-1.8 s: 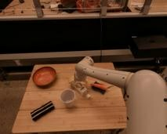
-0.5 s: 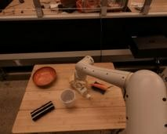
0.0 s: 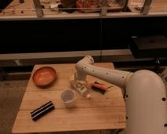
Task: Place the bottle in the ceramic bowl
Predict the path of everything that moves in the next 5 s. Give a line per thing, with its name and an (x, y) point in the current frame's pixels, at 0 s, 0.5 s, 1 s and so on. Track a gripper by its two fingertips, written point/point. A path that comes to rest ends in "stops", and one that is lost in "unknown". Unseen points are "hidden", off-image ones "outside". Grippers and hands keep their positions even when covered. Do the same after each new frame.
clear plastic bottle with white cap: (80, 89) (80, 89) (79, 87) (78, 85) (77, 84) (76, 82) (75, 80) (73, 79) (72, 78) (70, 78) (69, 77)
robot's right gripper: (84, 81)/(69, 82) (84, 81)/(69, 82) (83, 81)/(68, 83) (77, 81)/(68, 88) (73, 84)/(71, 86) (69, 82)/(68, 82) (68, 78)/(67, 79) (64, 75)/(64, 76) (60, 73)/(59, 74) (59, 72)/(59, 73) (58, 71)/(57, 73)

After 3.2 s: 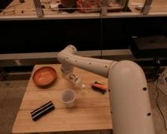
clear plastic bottle with white cap: (74, 79) (73, 79) (71, 78) (70, 77) (68, 77) (67, 76) (65, 75) (64, 75) (62, 74) (61, 73) (59, 73)
robot's right gripper: (66, 76)/(65, 77) (62, 74)/(61, 75) (59, 73)/(58, 74) (57, 72)/(56, 73) (55, 72)/(55, 73) (53, 71)/(53, 72) (53, 71)/(53, 72) (52, 71)/(51, 72) (51, 71)/(50, 72) stops

